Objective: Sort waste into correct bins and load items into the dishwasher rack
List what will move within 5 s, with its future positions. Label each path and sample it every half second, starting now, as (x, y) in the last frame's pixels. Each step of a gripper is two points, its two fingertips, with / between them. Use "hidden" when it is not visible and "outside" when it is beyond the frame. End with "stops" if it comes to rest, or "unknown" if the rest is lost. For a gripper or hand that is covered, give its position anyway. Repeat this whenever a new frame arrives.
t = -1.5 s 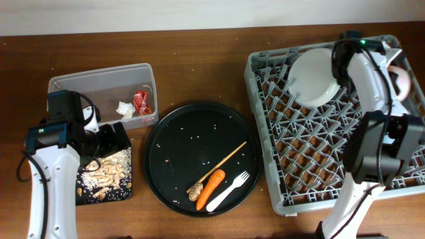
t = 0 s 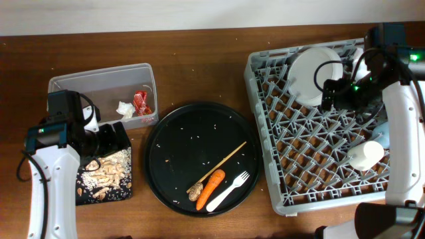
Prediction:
orange carrot: (211, 189) (211, 189) (211, 189) (211, 189) (211, 189) (174, 156) (100, 162) (75, 183) (82, 187) stops
robot's left gripper: (96, 156)/(128, 141) (99, 157)/(130, 141) (161, 154)/(193, 159) (206, 179)/(225, 192) (210, 183)/(216, 187) (182, 148)/(190, 150) (87, 152)/(95, 148) (64, 182)/(68, 174) (72, 191)/(79, 178) (75, 172)/(89, 151) (177, 166)/(201, 169)
robot's right gripper: (322, 106)/(360, 114) (256, 134)/(287, 128) (276, 123)/(314, 126) (317, 120)/(357, 128) stops

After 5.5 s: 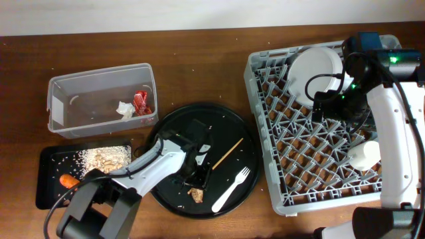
brown food scrap: (197, 195) (191, 200) (143, 185) (95, 171) (92, 177) stops
white plastic fork: (231, 189) (226, 196) (226, 196) (226, 196) (226, 196) (226, 196) (226, 196) (226, 193) (226, 187) (244, 166) (261, 144)
wooden chopstick: (215, 166) (205, 166) (206, 166) (206, 167) (206, 167) (206, 167) (206, 167) (205, 166) (201, 165) stops
round black tray: (203, 161) (200, 165) (199, 165) (198, 165) (198, 165) (198, 165) (198, 165) (196, 165) (191, 165) (191, 166) (191, 168)
robot's left gripper: (189, 185)/(207, 188) (189, 191)/(189, 191) (166, 168)/(166, 168) (84, 167)/(84, 167) (68, 176)/(78, 166) (73, 182)/(90, 163) stops
robot's right gripper: (317, 121)/(357, 128) (317, 121)/(357, 128) (317, 121)/(357, 128) (317, 121)/(357, 128) (317, 121)/(357, 128) (272, 125)/(306, 128) (211, 179)/(244, 179) (209, 186)/(238, 196) (225, 180)/(236, 183) (234, 173)/(237, 174) (245, 136)/(247, 136)

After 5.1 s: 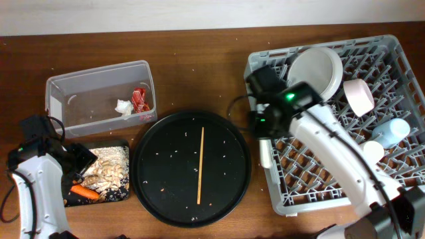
white plastic fork: (264, 140) (286, 149) (275, 136) stops
wooden chopstick: (201, 165) (201, 165) (201, 165) (201, 165) (201, 165) (204, 166) (228, 143) (277, 140) (281, 152) (279, 155) (278, 155)
robot's left gripper: (74, 183)/(91, 163) (74, 183)/(91, 163) (74, 183)/(91, 163) (73, 183)/(91, 163) (74, 183)/(91, 163) (73, 183)/(91, 163) (73, 183)/(91, 163) (73, 183)/(91, 163) (73, 183)/(91, 163) (94, 153)/(115, 140) (133, 161)/(166, 162)
robot's right gripper: (260, 132)/(262, 132) (282, 142)/(284, 142) (274, 148)/(292, 144) (226, 136)/(246, 132) (194, 171)/(212, 168) (205, 169)/(205, 169) (228, 142)/(229, 142) (281, 139)/(282, 139) (279, 152)/(284, 152) (269, 141)/(289, 139) (281, 121)/(313, 125)

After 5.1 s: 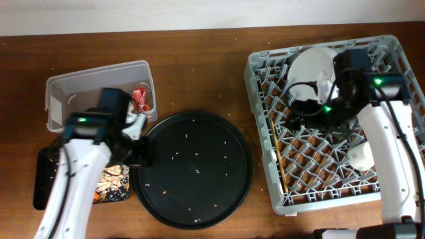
robot's left gripper: (126, 162)/(160, 161) (84, 163)/(129, 161) (88, 170)/(131, 168) (88, 171)/(131, 169) (88, 171)/(131, 169) (88, 171)/(131, 169) (88, 171)/(131, 169) (88, 171)/(131, 169) (88, 171)/(131, 169) (103, 162)/(141, 160) (109, 153)/(145, 151)
robot's right gripper: (286, 125)/(319, 131) (322, 130)/(365, 131) (324, 148)/(366, 150) (326, 153)/(370, 154) (315, 145)/(356, 142) (300, 142)/(335, 141) (297, 145)/(331, 143) stops

